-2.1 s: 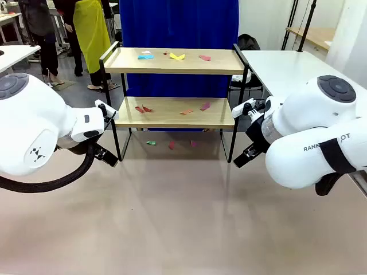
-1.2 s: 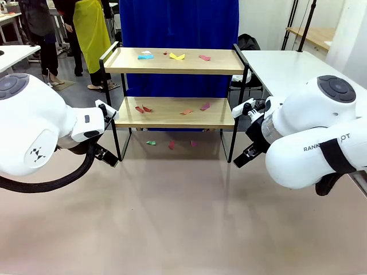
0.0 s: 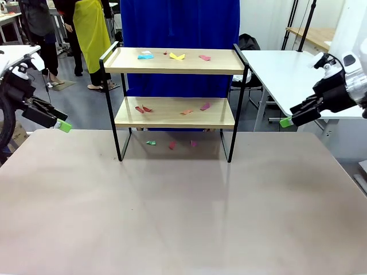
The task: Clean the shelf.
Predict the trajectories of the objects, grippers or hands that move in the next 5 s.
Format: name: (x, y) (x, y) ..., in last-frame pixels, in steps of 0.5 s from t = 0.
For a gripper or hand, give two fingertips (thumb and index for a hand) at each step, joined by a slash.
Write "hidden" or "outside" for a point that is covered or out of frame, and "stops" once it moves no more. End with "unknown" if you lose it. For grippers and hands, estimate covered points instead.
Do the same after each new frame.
robot's left gripper: (68, 137)/(66, 127) (72, 131)/(70, 122) (66, 121)/(71, 112) (47, 119)/(57, 106) (41, 121)/(52, 109) (41, 122)/(52, 109) (39, 120)/(49, 107) (35, 120)/(45, 108) stops
robot's right gripper: (286, 119)/(276, 129) (282, 117)/(271, 127) (287, 101)/(279, 110) (297, 102)/(292, 111) (300, 103)/(295, 112) (300, 107)/(296, 116) (301, 108)/(299, 116) stops

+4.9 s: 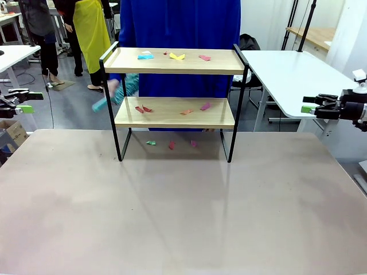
teal microfiber duster: (122, 90) (92, 71) (93, 73) (95, 74) (94, 71) (91, 69) stops
human hand: (111, 96)/(114, 103) (80, 73)/(86, 86) (81, 76)/(89, 89) (83, 78)/(91, 90) (83, 76)/(92, 88) (80, 74)/(89, 86) (80, 73)/(89, 85) (80, 75)/(89, 86) stops
robot's left gripper: (36, 121)/(45, 108) (36, 121)/(45, 108) (36, 121)/(45, 108) (36, 121)/(45, 108) (33, 114)/(40, 103) (24, 84)/(24, 78) (50, 80)/(36, 75) (55, 83)/(41, 78) (61, 85)/(40, 80) (72, 94)/(47, 90) (75, 102)/(56, 99)

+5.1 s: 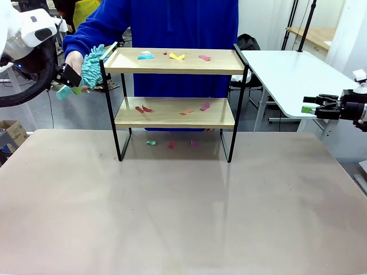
teal microfiber duster: (89, 69) (88, 70) (88, 73) (89, 79) (82, 86) (66, 96) (50, 105) (42, 124) (44, 140) (57, 146) (56, 147)
human hand: (77, 75)/(87, 87) (77, 76)/(86, 88) (77, 78)/(86, 91) (81, 76)/(84, 88) (85, 70)/(80, 80) outside outside outside outside outside outside
robot's left gripper: (74, 102)/(58, 100) (73, 102)/(60, 99) (69, 104)/(65, 103) (68, 107)/(65, 106) (69, 107)/(65, 107) (68, 108)/(64, 107) (12, 119)/(8, 118) outside outside outside outside

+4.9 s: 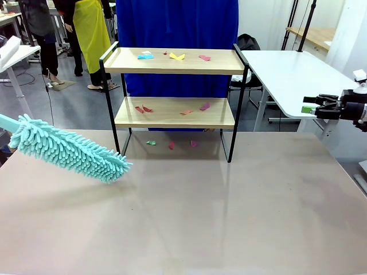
teal microfiber duster: (56, 147) (56, 147) (56, 147) (56, 147) (59, 143) (87, 113) (141, 52) (162, 34) (182, 16) (202, 7) (211, 17)
human hand: outside (187, 29)/(192, 31) (190, 46)/(188, 51) (191, 47)/(188, 51) (193, 47)/(189, 51) (192, 45)/(189, 49) (186, 36)/(190, 40) outside outside outside outside
robot's left gripper: outside outside outside outside outside outside (57, 48)/(57, 46) (79, 44)/(77, 43) (103, 37)/(100, 36) (163, 26)/(158, 26) (193, 34)/(188, 35)

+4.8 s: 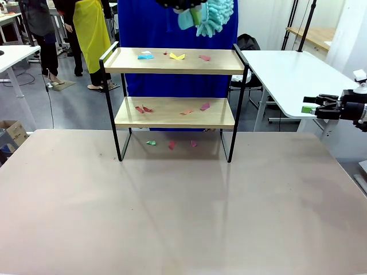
teal microfiber duster: (209, 11) (216, 25) (224, 49) (185, 48) (146, 47) (107, 45) (109, 29) (111, 13) (124, 29) (81, 108) (57, 152)
yellow paper scrap: (177, 56) (177, 56) (177, 56) (146, 67) (116, 77) (85, 88) (93, 119) (100, 151) (100, 151) hidden (100, 151)
blue paper scrap: (146, 57) (146, 57) (146, 57) (129, 70) (113, 83) (96, 96) (122, 123) (148, 150) stops
white paper scrap: (146, 52) (146, 52) (146, 52) hidden hidden hidden hidden (140, 155) (140, 155) hidden (140, 155)
pink paper scrap: (205, 58) (205, 58) (205, 58) (167, 66) (130, 75) (92, 83) (83, 109) (75, 135) (75, 135) hidden (75, 135)
small red paper scrap: (165, 53) (165, 53) (165, 53) hidden hidden hidden hidden (134, 133) stops
robot's left gripper: (184, 31)/(179, 32) (203, 50)/(198, 50) (216, 70)/(211, 71) (219, 78)/(214, 79) (176, 78)/(171, 78) (90, 73)/(84, 72) (92, 71)/(86, 70) (87, 35)/(81, 35) (53, 47)/(50, 46) outside outside

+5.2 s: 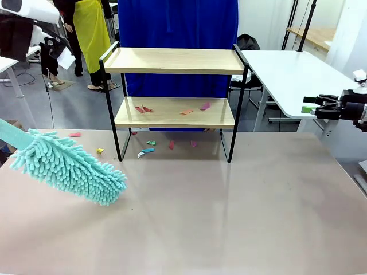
teal microfiber duster: (53, 160) (58, 162) (58, 162) (58, 162) (58, 162) (58, 162) (58, 162) (68, 162) (117, 147) (183, 112) (186, 115)
human hand: outside outside outside (175, 90)/(173, 96) (183, 89)/(180, 95) (183, 93)/(180, 100) (185, 94)/(180, 101) (185, 95)/(180, 101) (183, 92)/(180, 98) (182, 84)/(179, 91) outside
robot's left gripper: outside outside outside outside outside outside outside outside (37, 132)/(38, 131) (127, 119)/(124, 120) (136, 124)/(132, 124)

